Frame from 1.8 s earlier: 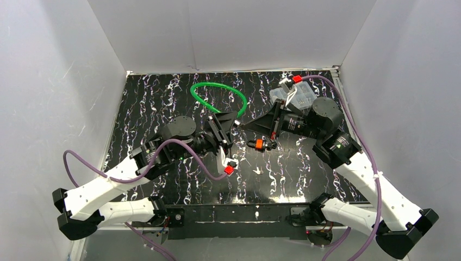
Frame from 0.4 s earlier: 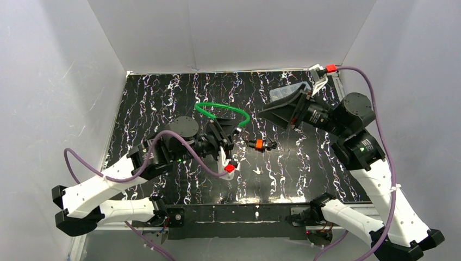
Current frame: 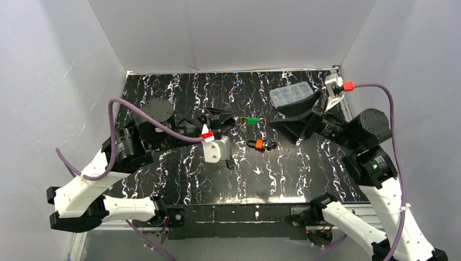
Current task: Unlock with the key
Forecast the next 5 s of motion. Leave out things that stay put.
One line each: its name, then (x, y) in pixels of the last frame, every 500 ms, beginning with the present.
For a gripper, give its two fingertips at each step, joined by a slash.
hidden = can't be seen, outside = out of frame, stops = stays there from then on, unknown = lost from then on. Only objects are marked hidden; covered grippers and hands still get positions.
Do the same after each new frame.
green cable lock: (233, 121) (239, 135) (243, 140) (243, 141) (239, 138) (232, 131) (218, 115) (211, 112) (207, 116) (203, 119) (202, 121)
robot's left gripper: (238, 114)/(238, 121) (248, 113)/(249, 120) (250, 115)/(251, 121) (249, 115)/(250, 121) (246, 109)/(246, 115) (226, 98)/(228, 103) (210, 83)/(213, 86) (203, 91)/(206, 93) (196, 93)/(200, 96) (194, 106)/(202, 113) (176, 94)/(192, 110)
robot's right gripper: (269, 120)/(276, 107) (266, 139)/(270, 118) (261, 137)/(263, 120) (257, 130)/(257, 130) (263, 138)/(263, 138) (254, 126)/(254, 126) (236, 103)/(236, 103) (230, 98)/(230, 98) (226, 98)/(226, 98) (225, 113)/(225, 113) (221, 110)/(235, 114)

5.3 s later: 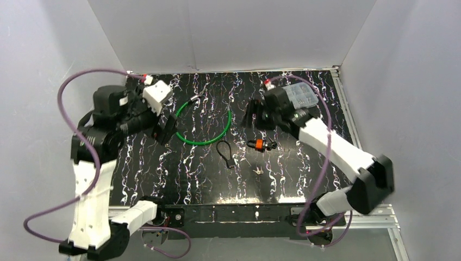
robot's left gripper: (159, 109)/(179, 128) (178, 136)/(190, 157) (193, 140)/(200, 163) (194, 139)/(201, 161) (194, 139)/(201, 161) (201, 143)/(205, 168) (211, 143)/(212, 168) stops
robot's right gripper: (241, 124)/(256, 126) (264, 174)/(277, 174) (258, 166)/(267, 166) (257, 169)/(264, 168) (258, 170)/(258, 170) (254, 163)/(254, 163) (255, 163)/(260, 162) (257, 172)/(261, 171) (256, 172)/(259, 172) stops

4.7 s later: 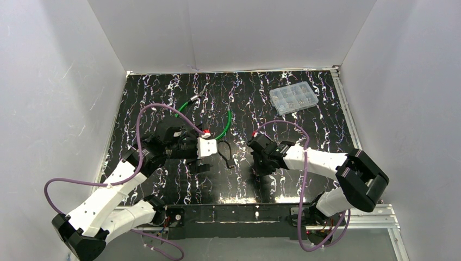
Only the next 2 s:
small silver keys: (255, 173) (256, 172) (249, 161) (242, 160) (238, 159)
robot's left gripper: (211, 140)/(213, 165) (212, 140)/(214, 166) (215, 145)/(216, 171) (232, 145)/(233, 167) (239, 154)/(239, 163)
robot's right gripper: (257, 175)/(257, 175) (256, 172)/(256, 172) (249, 158)/(249, 158) (244, 153)/(244, 153) (240, 156)/(240, 156)

